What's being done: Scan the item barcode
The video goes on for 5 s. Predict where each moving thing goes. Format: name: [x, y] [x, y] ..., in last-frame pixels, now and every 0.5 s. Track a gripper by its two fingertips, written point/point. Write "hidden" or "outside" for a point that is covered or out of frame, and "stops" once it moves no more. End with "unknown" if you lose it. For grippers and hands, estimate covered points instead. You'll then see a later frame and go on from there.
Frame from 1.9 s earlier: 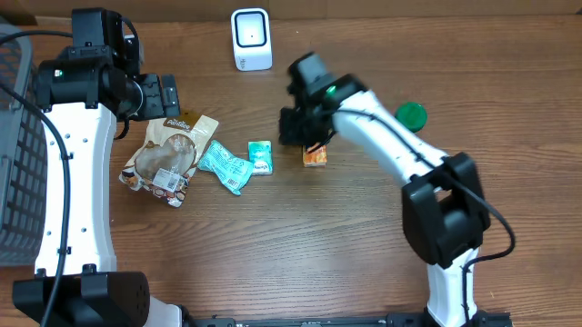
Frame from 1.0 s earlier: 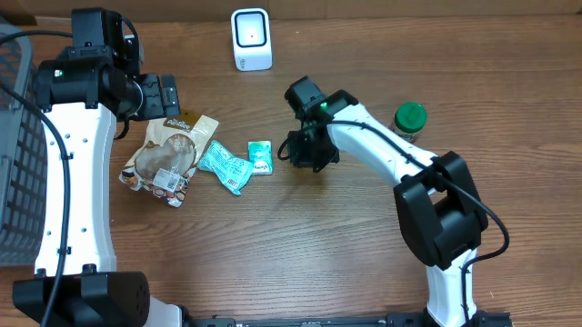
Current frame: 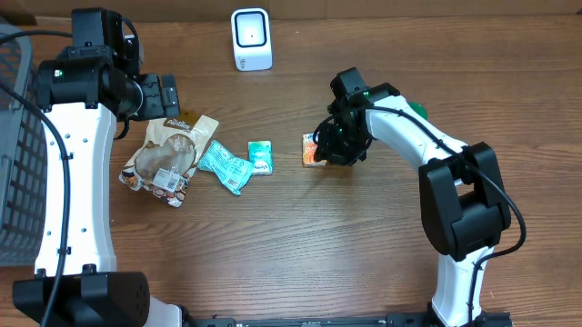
orange tissue pack: [315, 150] [313, 149] [306, 124] [300, 99] [299, 96] [311, 93] [327, 31] [282, 22] hidden [252, 36] [252, 35]
robot's right gripper: [318, 159]/[329, 161] [318, 160]/[321, 161] [313, 160]/[313, 160] [307, 116]/[307, 116] [307, 114]/[307, 114] [319, 137]/[319, 137] [335, 24]/[335, 24] [278, 14]/[278, 14] [263, 26]/[263, 26] [266, 34]/[266, 33] [266, 33]/[266, 33]

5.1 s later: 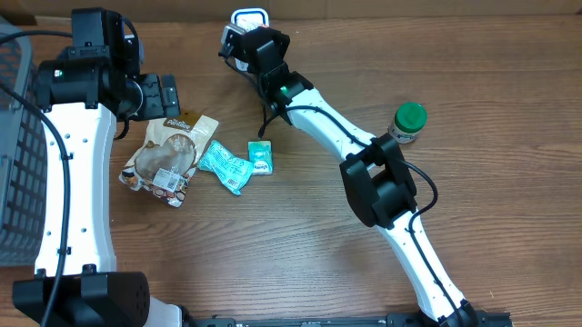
orange tissue pack: [252, 35] hidden [337, 63] [342, 132] [374, 141] stops
small teal tissue pack: [260, 158] [260, 158] [260, 158] [260, 158] [260, 158] [260, 158] [260, 158] [260, 158] [260, 158] [261, 159] [286, 161]
robot's right gripper: [267, 33]/[267, 33] [321, 0]/[321, 0] [351, 104]/[351, 104] [354, 145]/[354, 145] [363, 149]/[387, 146] [342, 122]/[371, 121] [294, 147]/[316, 149] [277, 154]/[294, 158] [265, 162]/[278, 164] [270, 171]/[271, 171] [299, 169]/[300, 169]

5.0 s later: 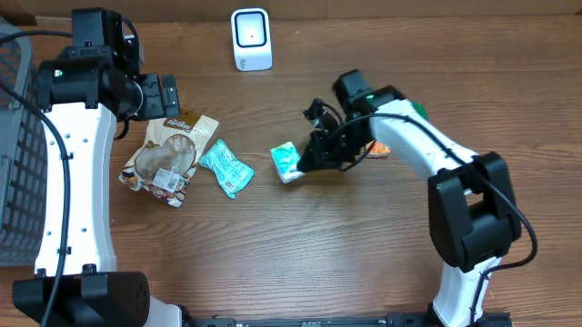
small teal tissue pack: [287, 162] [290, 167] [297, 168] [303, 168] [302, 167] [301, 162] [302, 155] hidden hidden hidden [307, 158]
robot's right gripper: [301, 169]/[301, 169] [303, 157]/[303, 157] [310, 160]/[311, 160] [326, 152]/[341, 147] [285, 182]/[285, 182] [321, 171]/[321, 171] [313, 129]/[314, 130] [282, 140]/[284, 140] [288, 165]/[288, 165] [314, 144]/[315, 144] [318, 149]/[327, 151]

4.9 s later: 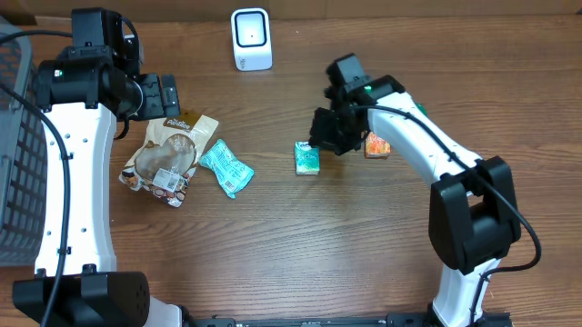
small teal tissue pack: [307, 158] [307, 158] [307, 149] [304, 125] [302, 101] [301, 91] [305, 102] [325, 95] hidden hidden [250, 37]
robot's right gripper: [314, 145]/[320, 146] [316, 160]/[327, 164] [314, 166]/[321, 170] [314, 170]/[314, 170] [314, 113]/[314, 113] [315, 106]/[315, 106] [315, 110]/[315, 110] [336, 127]/[336, 127] [321, 11]/[322, 11] [278, 14]/[278, 14] [262, 40]/[262, 39]

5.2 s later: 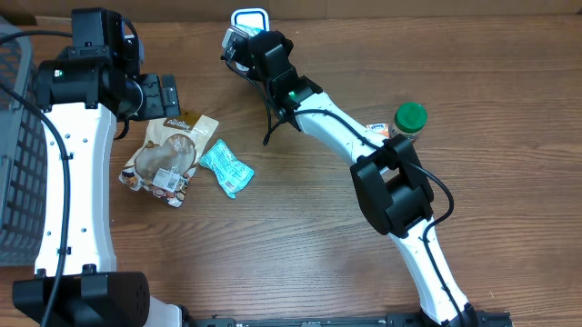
small teal tissue pack: [250, 38] [249, 35] [278, 50] [344, 138] [370, 136] [374, 136] [376, 135] [376, 135] [376, 135] [376, 135] hidden
light teal wipes pouch: [226, 168] [226, 168] [226, 168] [226, 168] [226, 168] [226, 168] [226, 168] [226, 168] [224, 170] [239, 171] [276, 145]
robot's right gripper: [262, 39]/[262, 39] [262, 38]/[262, 38] [307, 60]/[307, 60] [351, 144]/[351, 144] [377, 138]/[379, 138] [364, 124]/[388, 128] [267, 132]/[292, 131] [243, 167]/[261, 165] [239, 178]/[247, 176] [252, 182]/[252, 182] [288, 158]/[288, 158]

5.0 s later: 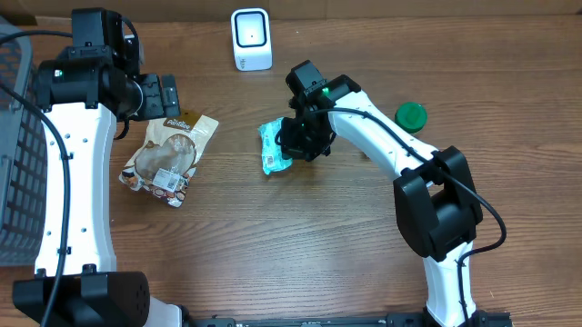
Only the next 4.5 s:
light teal wipes pouch: [276, 145] [282, 163] [282, 163] [282, 163] [278, 163] [275, 163] [275, 162] [276, 162] [282, 150] [290, 130]
robot's right gripper: [288, 158]/[288, 158] [279, 166]/[294, 163] [286, 128]/[305, 113] [282, 145]/[293, 135] [291, 146]/[292, 146] [292, 158]/[306, 160] [295, 154]/[311, 154] [292, 165]/[293, 165] [300, 138]/[300, 138] [312, 137]/[312, 137]

